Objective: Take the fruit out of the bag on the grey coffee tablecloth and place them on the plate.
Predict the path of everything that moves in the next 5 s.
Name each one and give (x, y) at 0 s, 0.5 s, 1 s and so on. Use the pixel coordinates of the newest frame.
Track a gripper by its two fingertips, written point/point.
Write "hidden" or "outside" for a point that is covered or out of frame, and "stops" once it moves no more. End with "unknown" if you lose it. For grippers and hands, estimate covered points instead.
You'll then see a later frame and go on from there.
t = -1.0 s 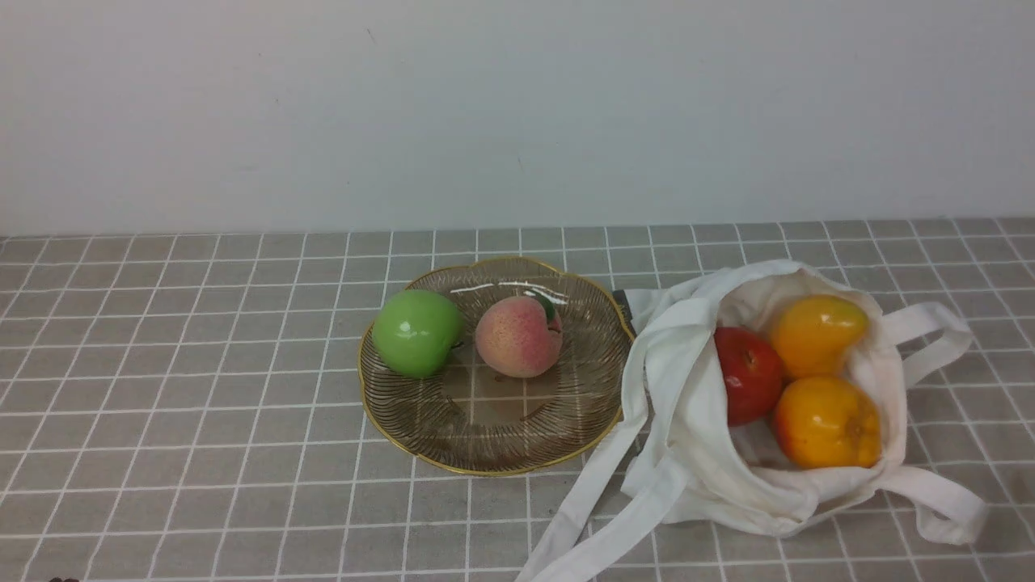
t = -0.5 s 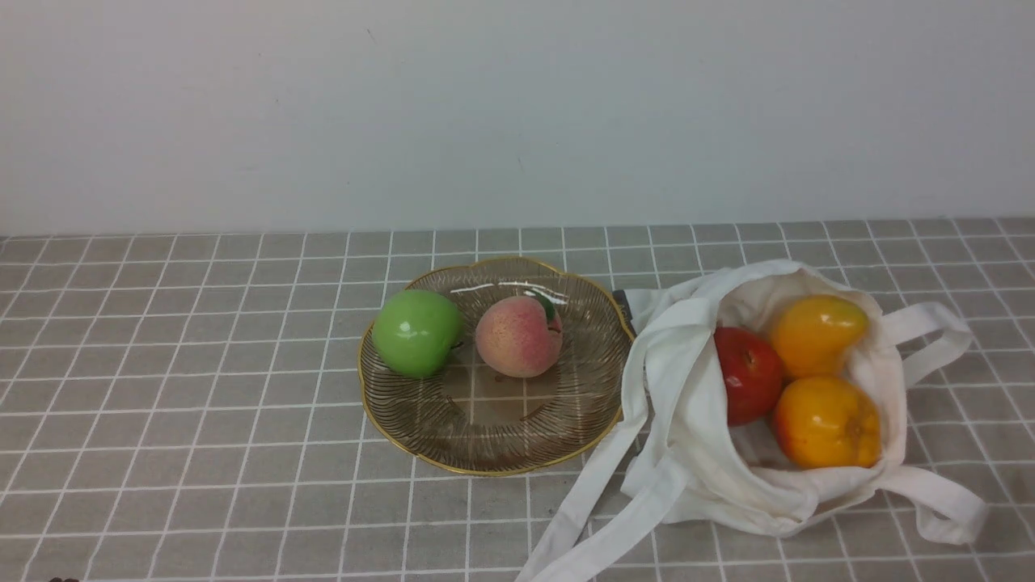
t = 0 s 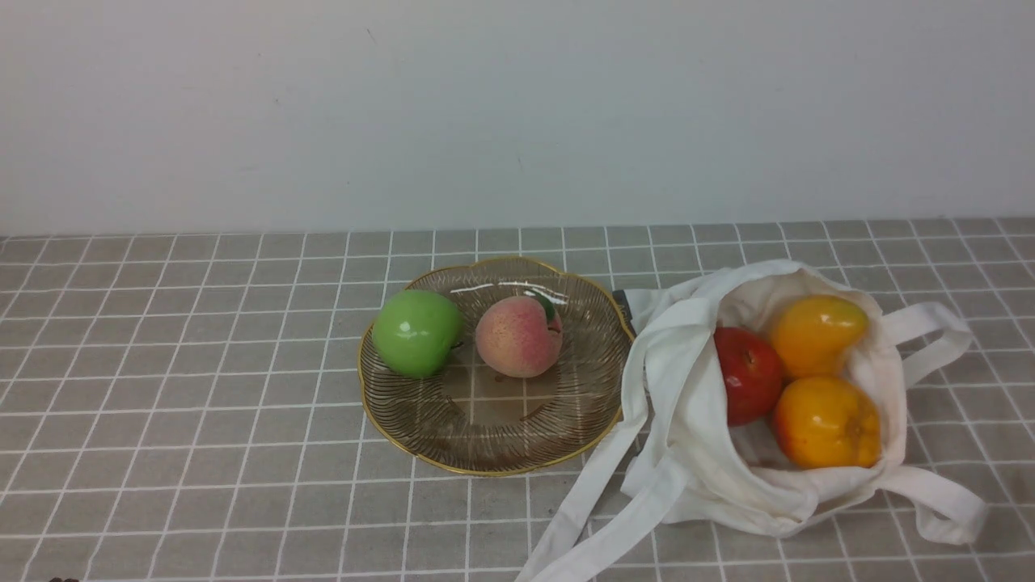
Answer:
yellow-orange mango: (817, 338) (817, 338) (817, 338) (817, 338) (817, 338) (817, 338) (813, 337) (826, 316) (872, 269) (834, 241) (542, 293)
white cloth bag: (767, 399) (767, 399) (767, 399) (767, 399) (767, 399) (767, 399) (767, 399) (763, 403) (755, 412) (749, 419) (749, 419)
red apple: (736, 375) (736, 375) (736, 375) (736, 375) (736, 375) (736, 375) (734, 375) (730, 379) (722, 388) (716, 396) (716, 396)
round yellow-orange fruit: (826, 425) (826, 425) (826, 425) (826, 425) (826, 425) (826, 425) (826, 425) (823, 430) (816, 441) (810, 449) (810, 449)
robot's right gripper: outside outside outside outside (892, 384)/(915, 384) (817, 339)/(894, 341) (809, 332)/(874, 341) (789, 326)/(838, 329) (816, 323)/(868, 319) (904, 144)/(965, 147) (543, 286)/(590, 267)

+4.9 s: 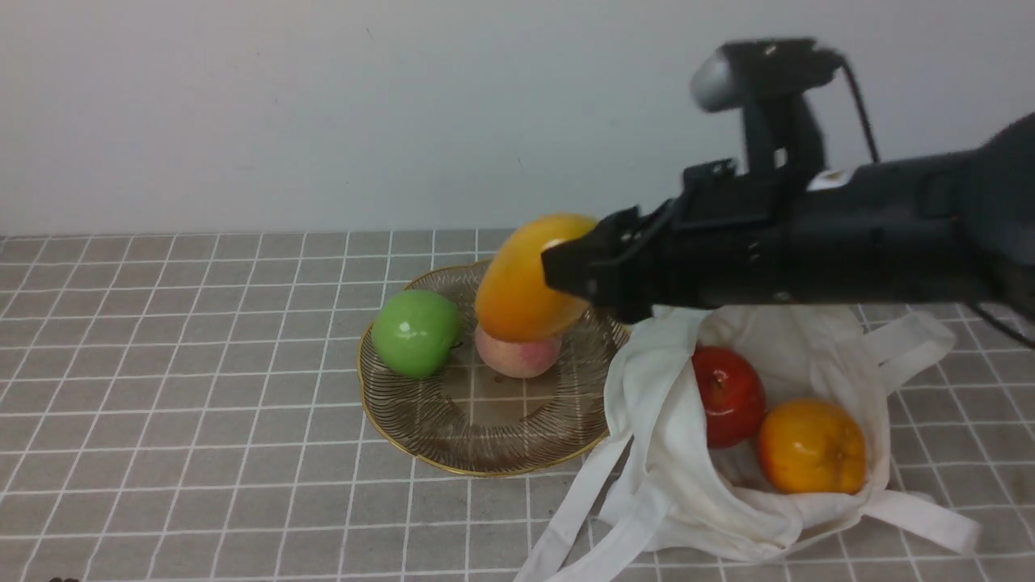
yellow-orange mango: (537, 278) (561, 352) (546, 397) (529, 397) (517, 378) (520, 389) stops
pink peach with leaf: (519, 336) (505, 291) (507, 300) (503, 310) stops
robot's right gripper: (556, 267)/(604, 249) (545, 314)/(616, 293) (540, 245)/(598, 222) (941, 210)/(942, 210) outside outside outside outside outside stops

